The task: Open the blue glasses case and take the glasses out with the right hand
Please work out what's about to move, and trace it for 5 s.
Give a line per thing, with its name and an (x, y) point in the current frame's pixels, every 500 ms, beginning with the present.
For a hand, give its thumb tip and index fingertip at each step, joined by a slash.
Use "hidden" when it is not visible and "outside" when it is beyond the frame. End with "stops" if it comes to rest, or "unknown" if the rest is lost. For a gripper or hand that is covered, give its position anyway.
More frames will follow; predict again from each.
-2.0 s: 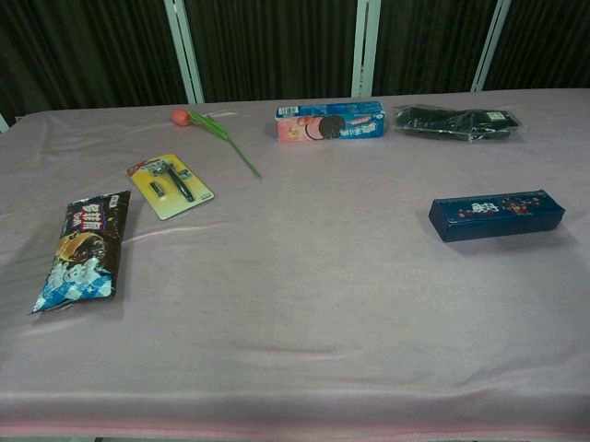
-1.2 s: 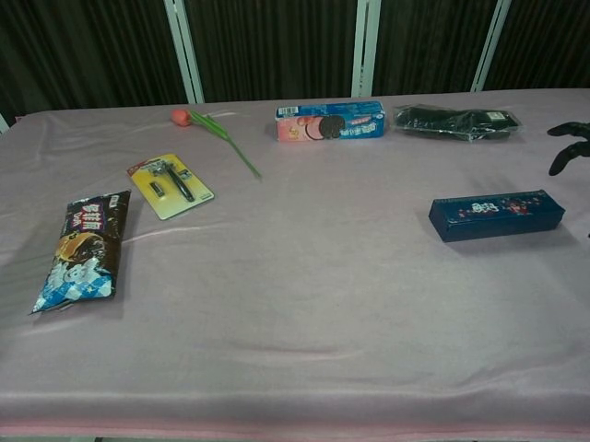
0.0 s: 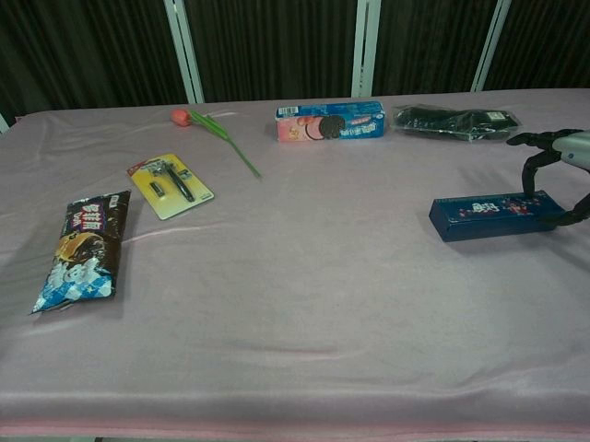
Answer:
blue glasses case: (496, 215) (495, 213) (491, 209) (490, 203) (490, 203) (490, 204) (490, 204) (478, 205) (415, 220) (404, 247) (460, 269)
right robot hand: (540, 219)/(529, 195) (536, 210)/(533, 196) (531, 197)/(534, 190) (529, 180)/(537, 177) (535, 174)/(520, 137) (502, 178)/(480, 155) (463, 197)/(446, 184) (440, 215)/(425, 203) (412, 248)/(392, 228) (455, 278)/(429, 256) (531, 268)/(506, 250)

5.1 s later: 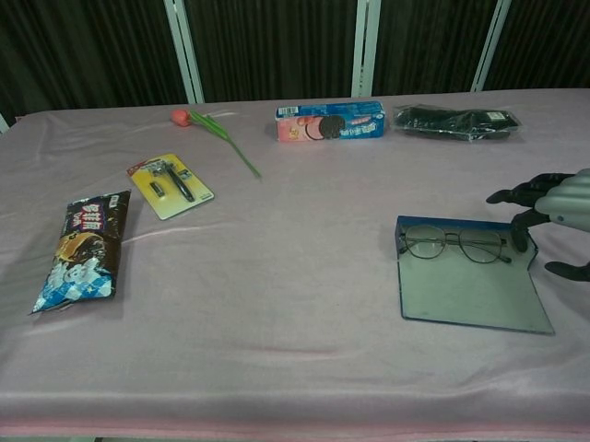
blue glasses case: (471, 274) (478, 251) (478, 251) (478, 251) (478, 251) (474, 257) (461, 240) (449, 224) (446, 215) (459, 193) (472, 186)
wire-rimmed glasses: (454, 244) (447, 231) (447, 231) (447, 231) (447, 231) (447, 234) (440, 214) (439, 203) (461, 228) (474, 254) (474, 262)
right robot hand: (547, 266)/(522, 249) (508, 226)/(489, 210) (506, 208)/(487, 191) (457, 215)/(440, 196) (448, 219)/(441, 204) (446, 221)/(445, 208) (441, 201)/(440, 188) (436, 184)/(436, 169) (435, 176)/(436, 160) (452, 156)/(454, 141) (469, 164)/(467, 138)

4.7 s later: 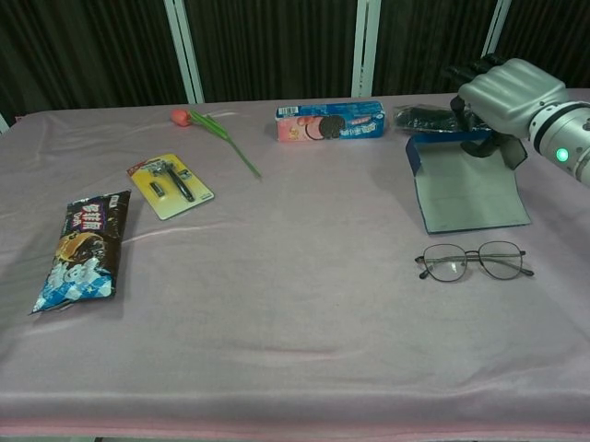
wire-rimmed glasses: (474, 262) (474, 262) (474, 262) (474, 262) (474, 262) (475, 262) (459, 252) (360, 210) (315, 219) (289, 225) (289, 225)
right robot hand: (462, 146)/(466, 130) (474, 176)/(468, 143) (496, 221)/(468, 184) (482, 245)/(470, 226) (480, 258)/(473, 241) (475, 259)/(477, 249) (453, 252)/(463, 246) (355, 209)/(368, 204) (311, 216)/(316, 195) (389, 214)/(371, 158) (547, 204)/(501, 111)

